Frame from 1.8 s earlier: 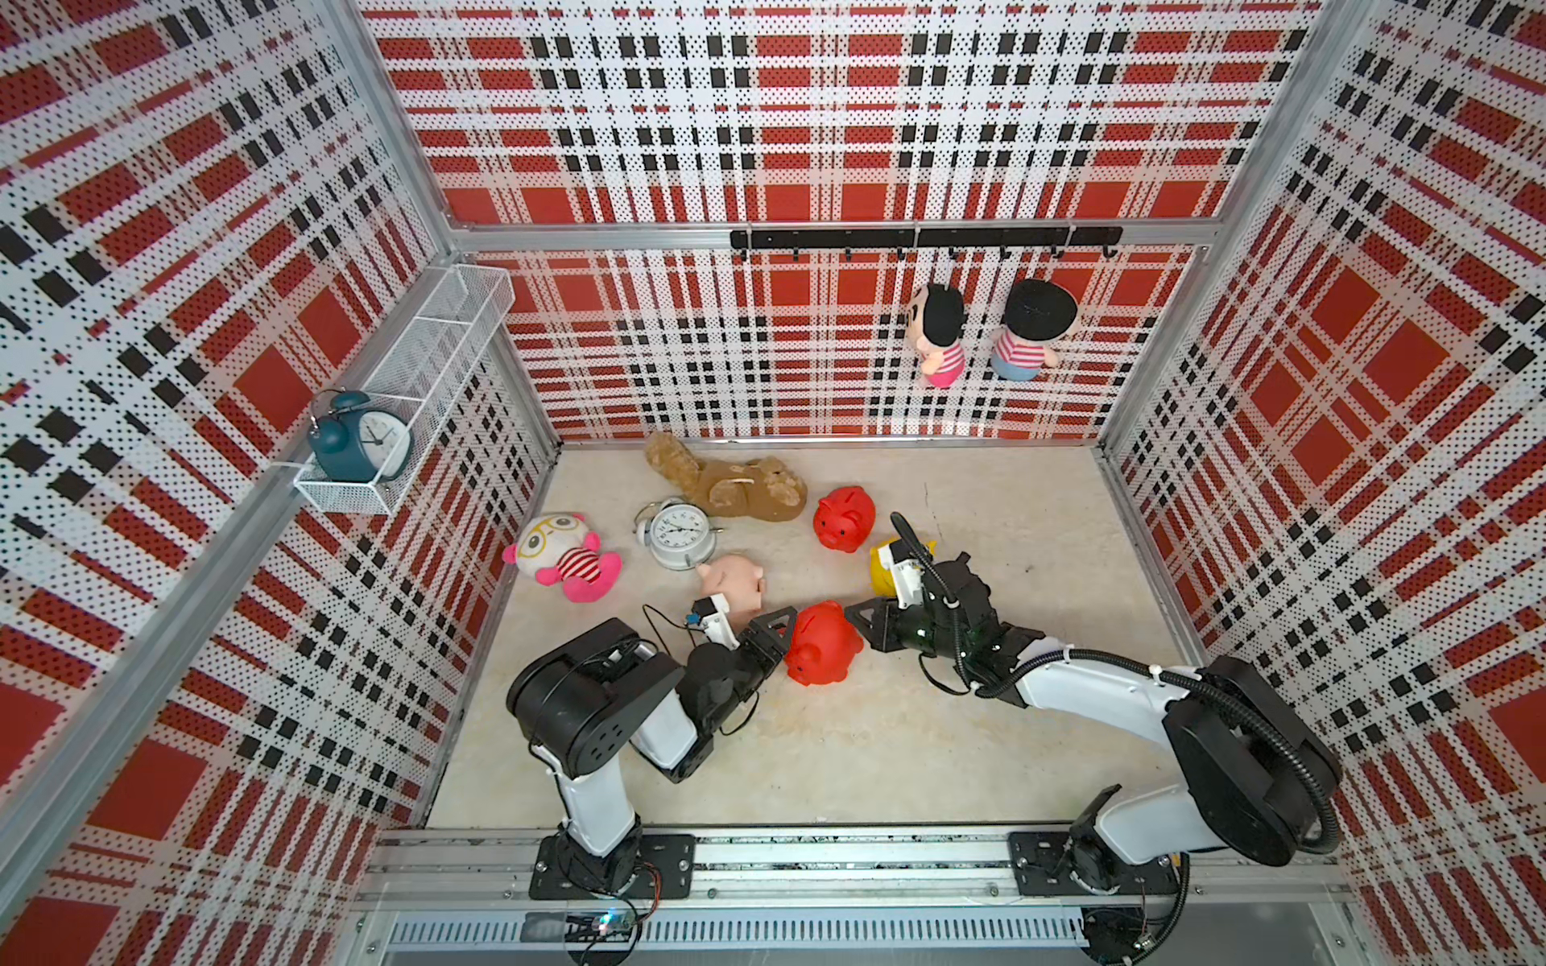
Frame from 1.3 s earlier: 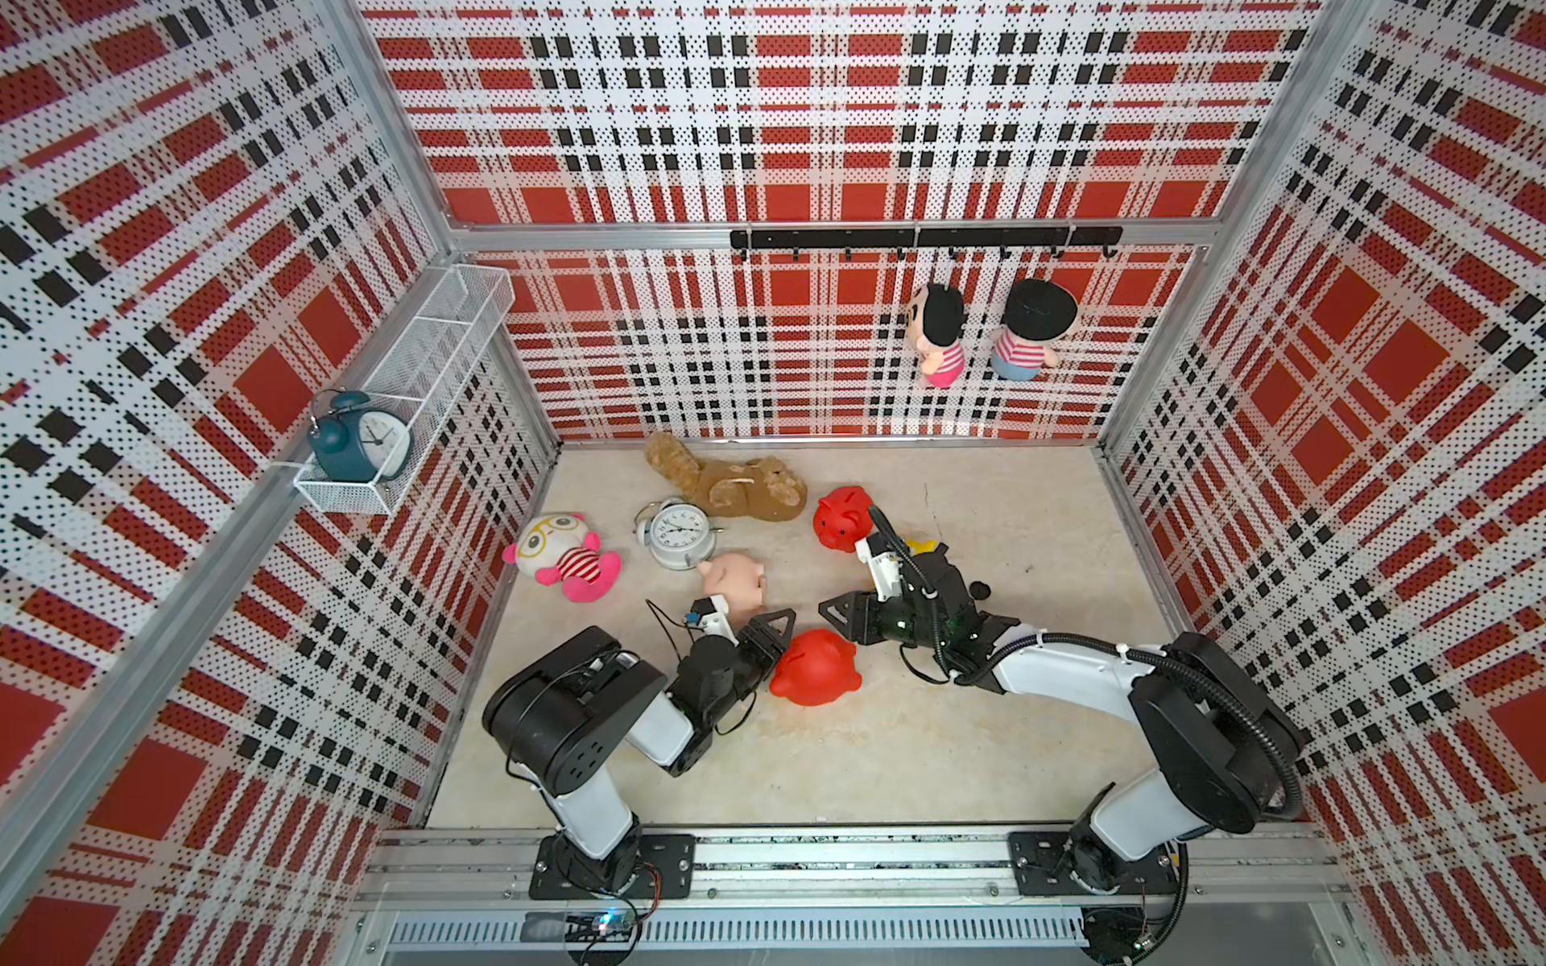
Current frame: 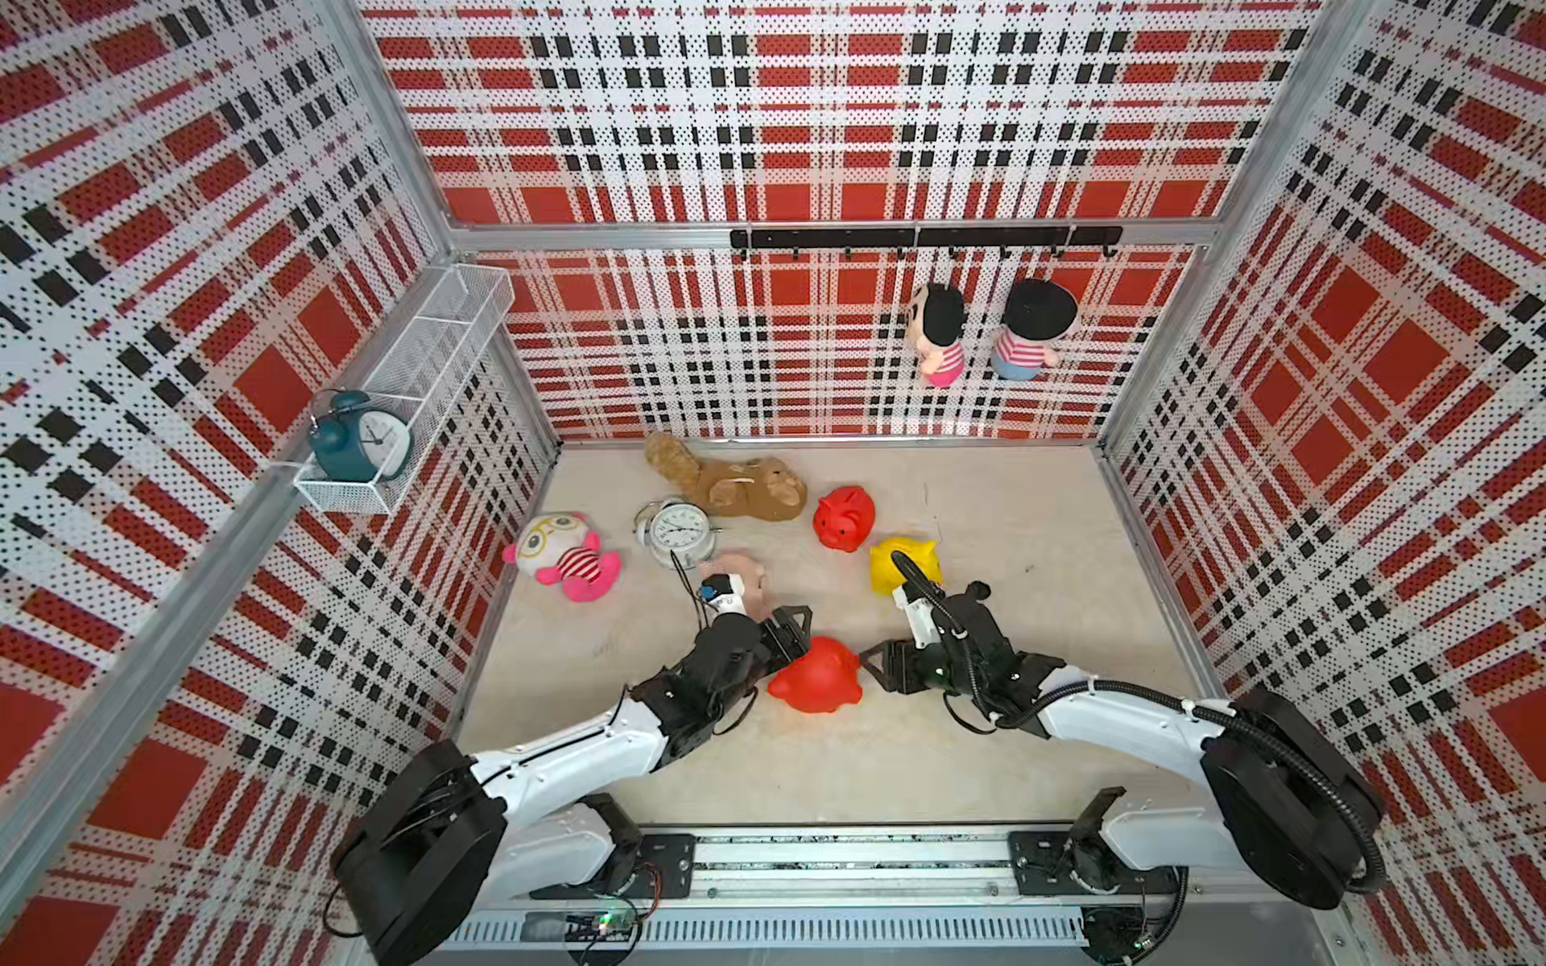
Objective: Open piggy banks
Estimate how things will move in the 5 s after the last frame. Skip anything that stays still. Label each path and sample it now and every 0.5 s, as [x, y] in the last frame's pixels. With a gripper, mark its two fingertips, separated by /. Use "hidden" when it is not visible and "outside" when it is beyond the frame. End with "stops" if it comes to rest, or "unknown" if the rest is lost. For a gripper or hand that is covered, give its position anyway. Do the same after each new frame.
left gripper: [809, 609]/[804, 647] [794, 619]/[792, 655] [777, 631]/[775, 666] [777, 642]/[775, 675] [796, 640]/[793, 675] [825, 632]/[822, 670] [848, 625]/[850, 666] [850, 633]/[859, 673] [834, 645]/[849, 684] [796, 642]/[806, 679] [781, 645]/[789, 683]
right gripper: [860, 654]/[870, 671] [843, 663]/[856, 682] [824, 657]/[846, 682] [808, 653]/[838, 684] [812, 636]/[840, 667] [841, 625]/[861, 653] [868, 645]/[881, 669] [873, 666]/[882, 686] [875, 676]/[885, 698] [856, 650]/[869, 679] [840, 634]/[859, 668]

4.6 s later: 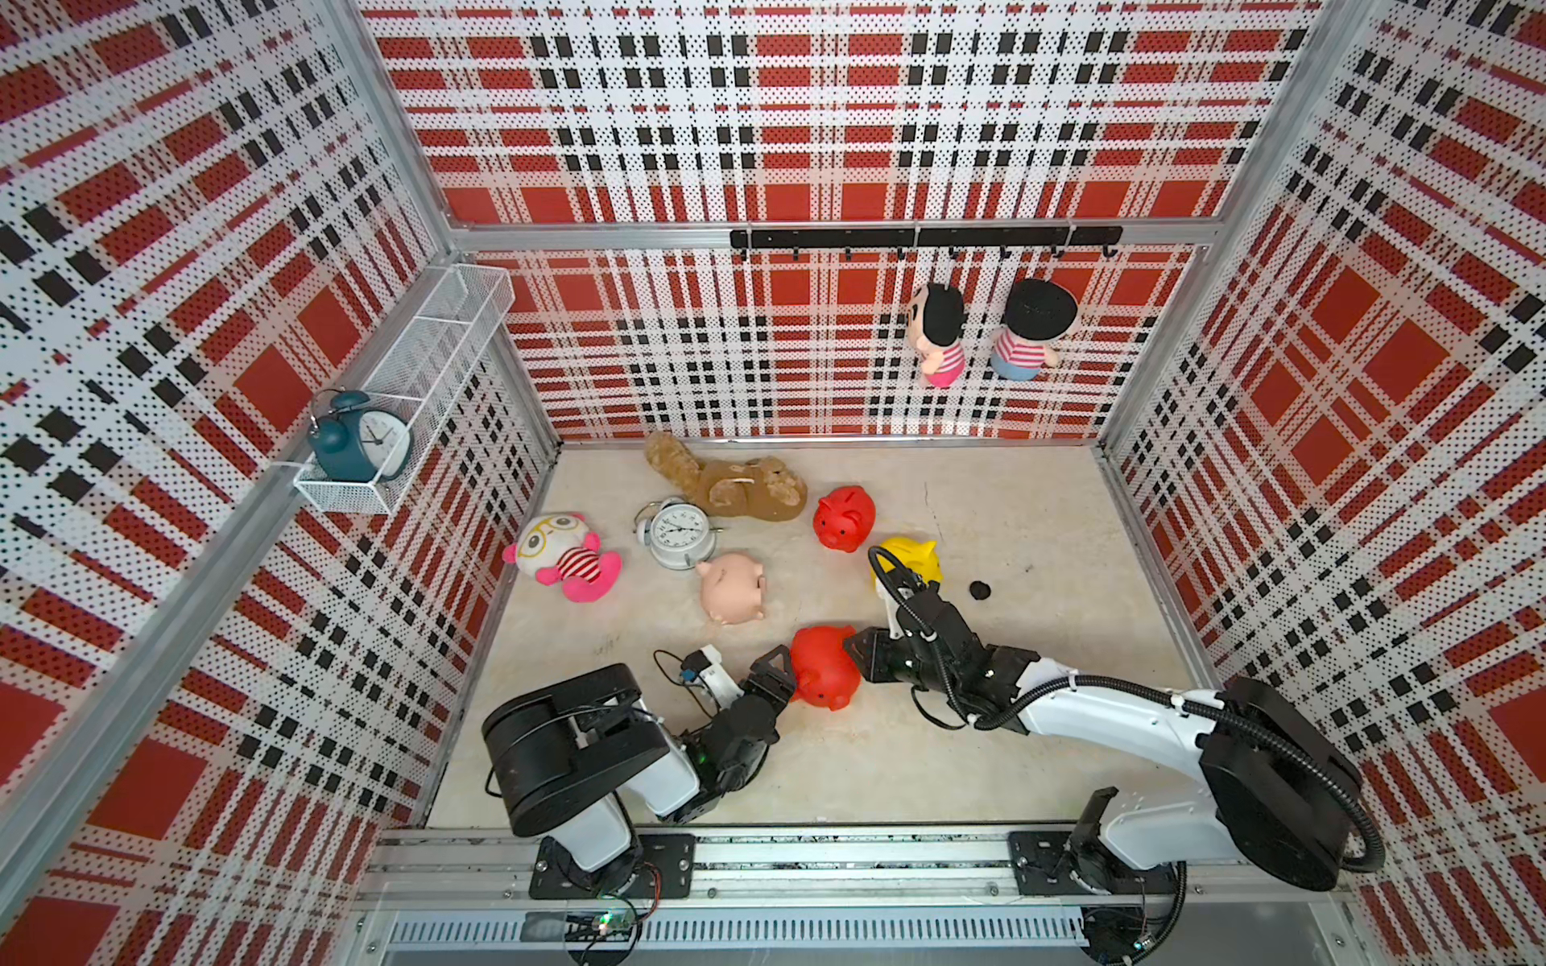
red piggy bank: [826, 664] [821, 669] [816, 676] [806, 687] [802, 688] stops
left gripper: [785, 645]/[795, 681] [780, 645]/[788, 683] [792, 635]/[800, 676] [801, 632]/[808, 671] [812, 632]/[819, 672] [824, 633]/[830, 677] [826, 635]/[830, 680] [821, 639]/[824, 682] stops
right gripper: [848, 640]/[862, 671] [838, 633]/[858, 667] [846, 628]/[865, 659] [835, 664]/[848, 683] [829, 674]/[839, 689] [833, 674]/[843, 689] [836, 677]/[845, 690] [836, 678]/[844, 689] [830, 680]/[837, 691] stops

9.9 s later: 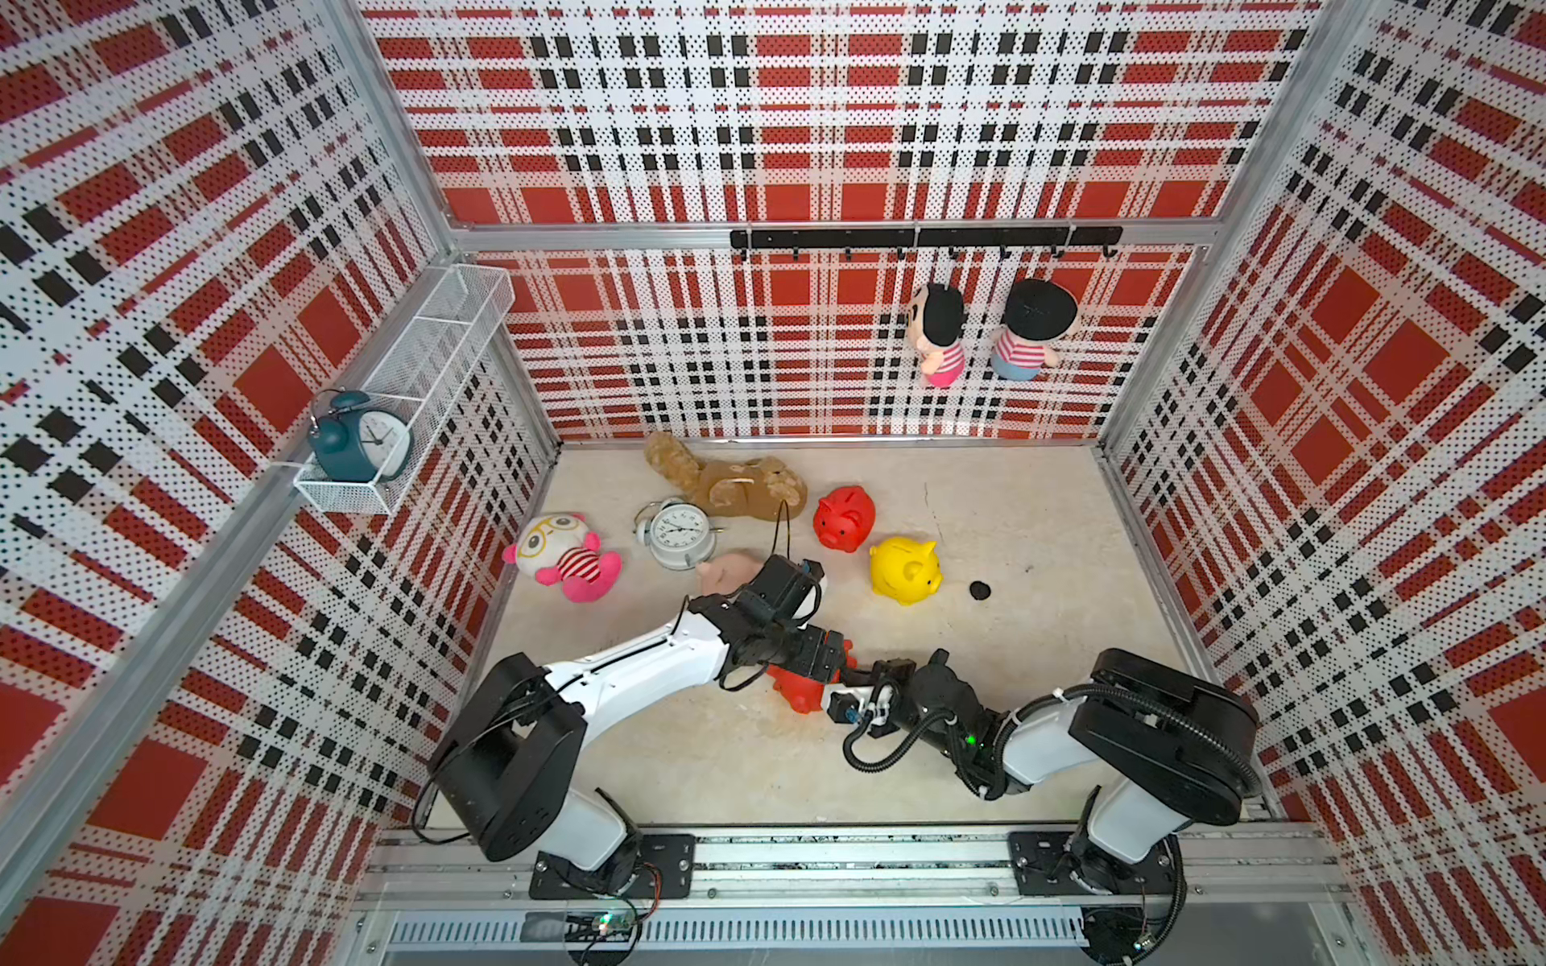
right gripper: [843, 671]/[846, 683] [858, 676]/[858, 688] [874, 646]/[876, 658] [871, 642]/[875, 652] [858, 656]/[861, 668] [853, 659]/[856, 671] [854, 661]/[855, 675] [854, 661]/[854, 678] [849, 660]/[850, 675] [843, 659]/[846, 671] [862, 654]/[865, 664]

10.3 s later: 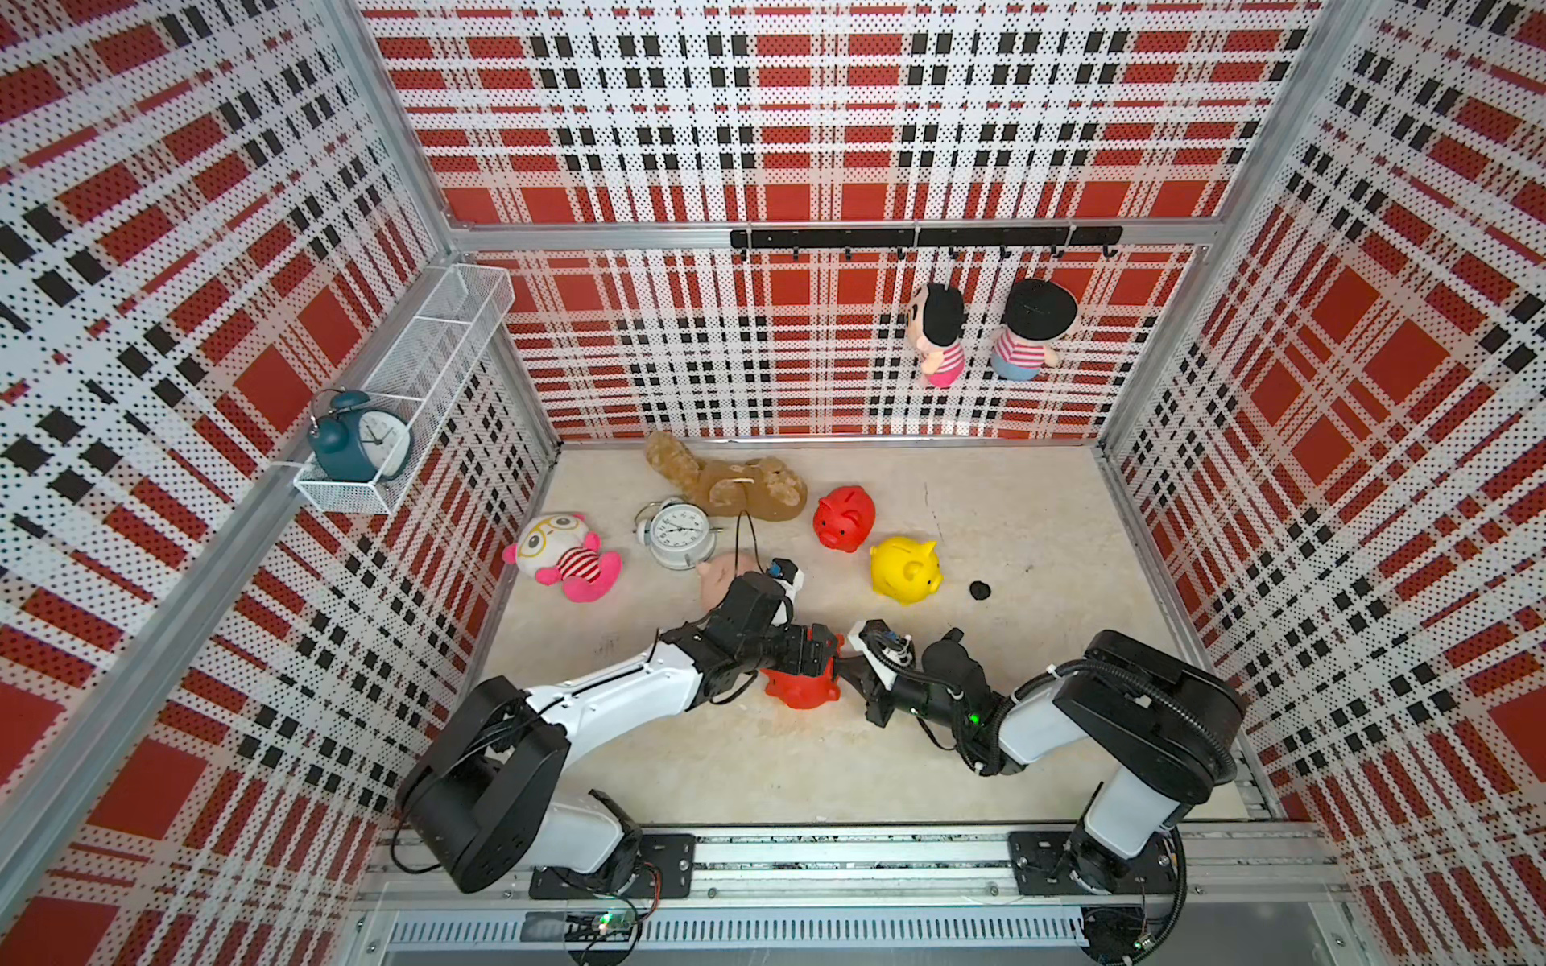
red piggy bank: [802, 669] [802, 669] [801, 669] [800, 669] [800, 669] [802, 669] [802, 673] [800, 683] [798, 694] [800, 703] [802, 708]
right gripper: [836, 659]/[838, 671] [841, 652]/[843, 662] [844, 654]/[846, 665] [838, 657]/[840, 670] [837, 661]/[838, 674] [853, 662]/[850, 672] [860, 653]/[877, 692] [858, 658]/[888, 712] [850, 669]/[883, 720] [842, 687]/[878, 735] [836, 693]/[870, 741]

